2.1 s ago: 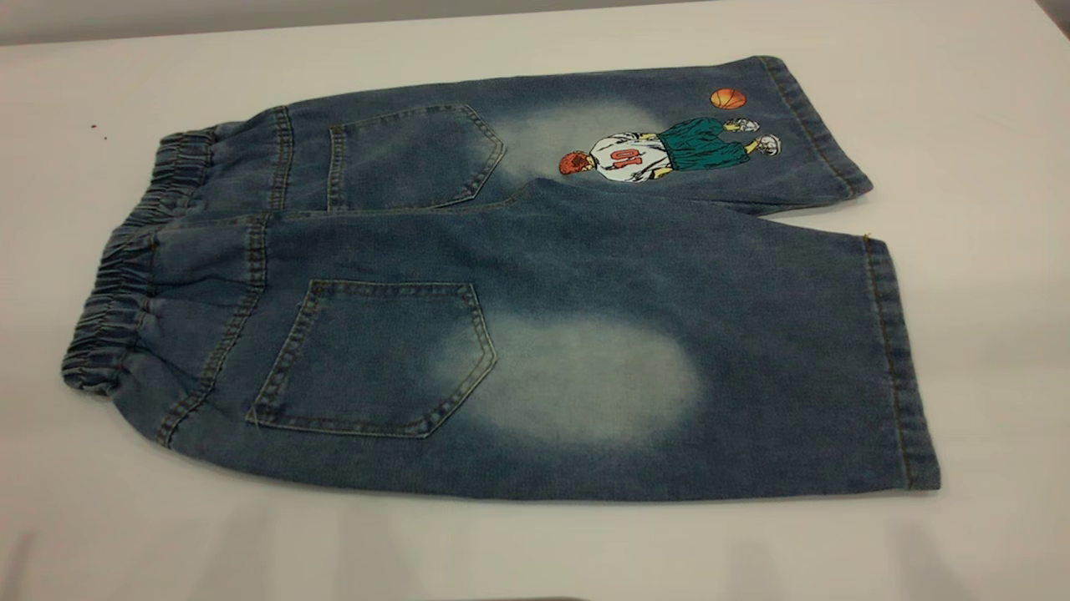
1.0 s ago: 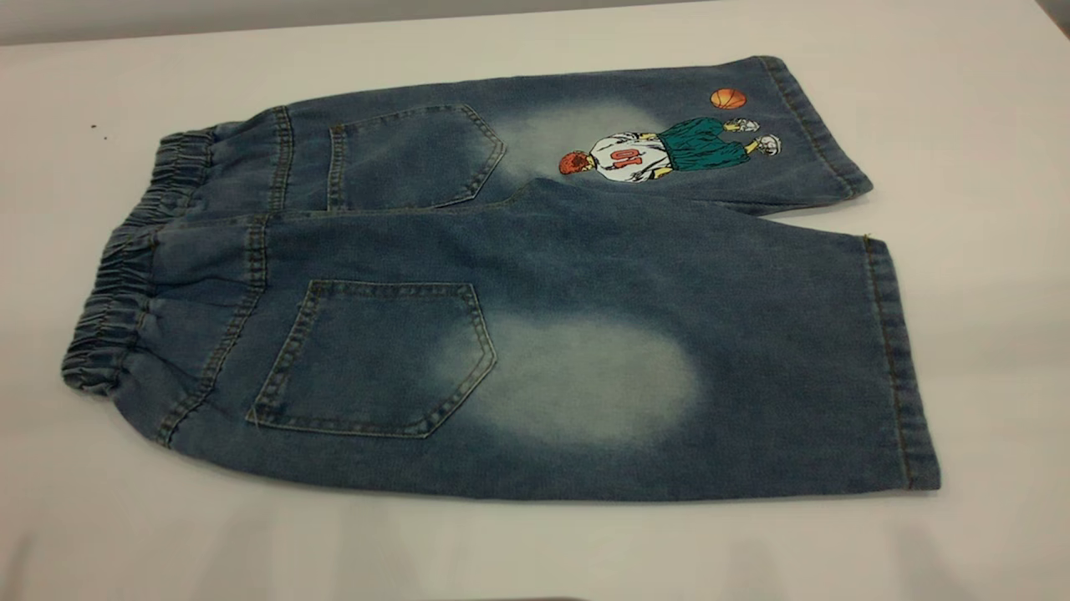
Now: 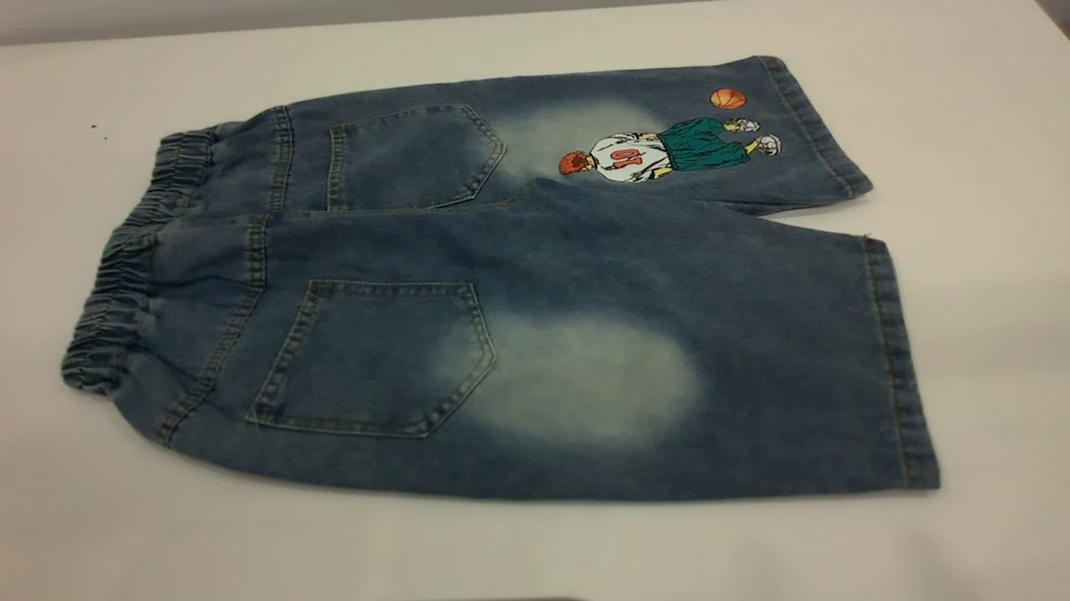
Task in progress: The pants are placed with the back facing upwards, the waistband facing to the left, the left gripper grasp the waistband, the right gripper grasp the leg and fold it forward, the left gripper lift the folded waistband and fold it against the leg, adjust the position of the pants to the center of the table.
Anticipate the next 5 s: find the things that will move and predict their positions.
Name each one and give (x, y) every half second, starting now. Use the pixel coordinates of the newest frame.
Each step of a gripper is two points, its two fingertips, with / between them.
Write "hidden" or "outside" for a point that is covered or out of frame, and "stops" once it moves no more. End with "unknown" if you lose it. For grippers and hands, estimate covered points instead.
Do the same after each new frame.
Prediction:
left gripper: outside outside outside outside (80, 322)/(69, 332) (120, 364)/(101, 371) (163, 359)/(143, 364) (146, 335)/(136, 340) (147, 289)/(139, 295) stops
right gripper: outside outside outside outside outside outside outside outside (832, 452)/(865, 491) (809, 462)/(833, 535) (811, 484)/(834, 551)

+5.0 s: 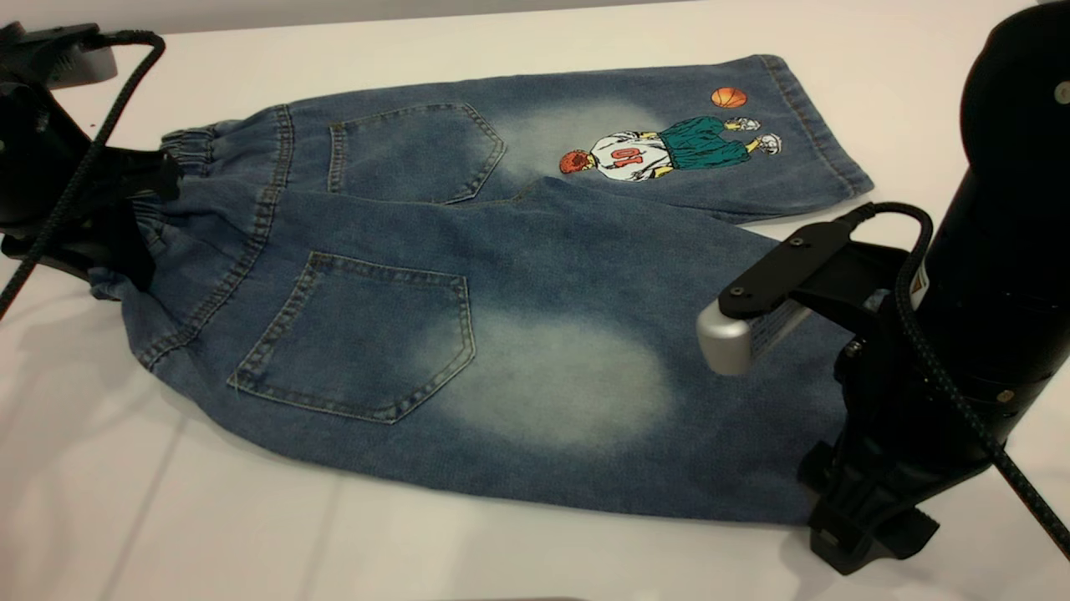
blue denim pants: (508, 289) (497, 273) (476, 223) (502, 163) (497, 136) (488, 110) (481, 115) (475, 119) (475, 119) (472, 112) (466, 105)
left gripper: (147, 287)/(139, 294) (142, 270)/(134, 277) (132, 178)/(123, 184) (169, 97)/(160, 104) (189, 80)/(181, 89) (188, 84)/(178, 93) (184, 54)/(165, 66) (186, 42)/(160, 57) (210, 101)/(189, 117) (279, 68)/(263, 82) (227, 70)/(205, 91)
right gripper: (809, 482)/(834, 554) (821, 461)/(830, 485) (813, 277)/(825, 291) (826, 78)/(837, 90) (754, 42)/(765, 50) (775, 12)/(792, 19) (762, 32)/(787, 31) (745, 59)/(781, 50) (711, 113)/(763, 98) (661, 137)/(740, 121) (589, 103)/(676, 82)

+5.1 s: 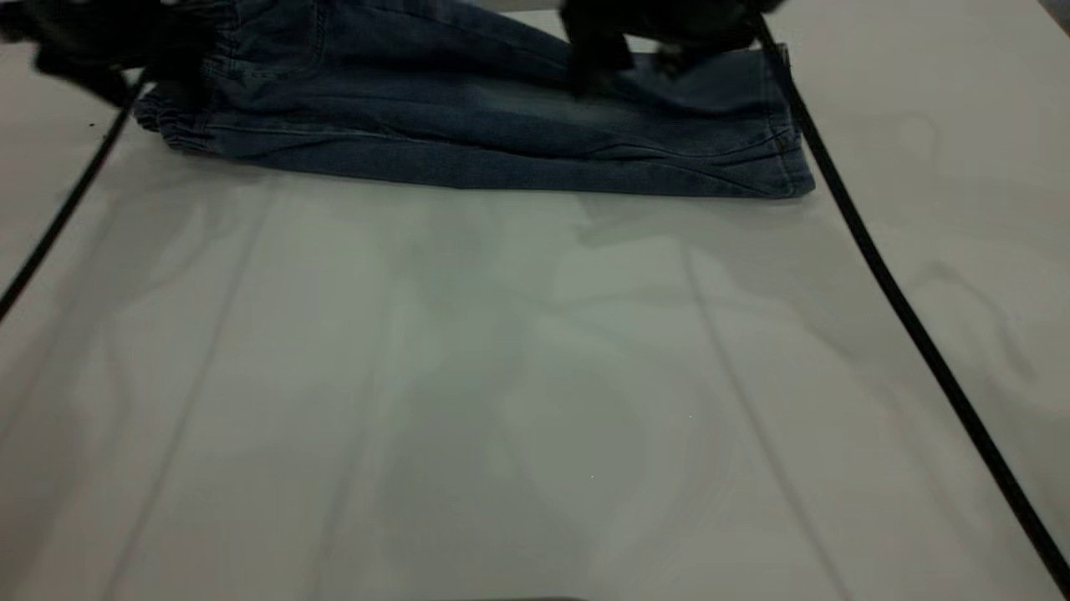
blue denim pants: (465, 103) (465, 103) (468, 103) (470, 104) (400, 107) (386, 109) (426, 120) (441, 129) (442, 131) (448, 156) (454, 182)
left gripper: (214, 72)/(191, 95) (195, 46)/(179, 81) (220, 60)/(214, 93) (239, 52)/(232, 65) outside outside outside (568, 10)/(521, 15) (430, 37)/(418, 45) (394, 35)/(381, 44) (358, 33)/(343, 44)
right gripper: (577, 95)/(664, 73) (524, 89)/(608, 70) (513, 95)/(600, 75) (513, 94)/(600, 75) (512, 99)/(600, 78) outside outside outside outside outside outside

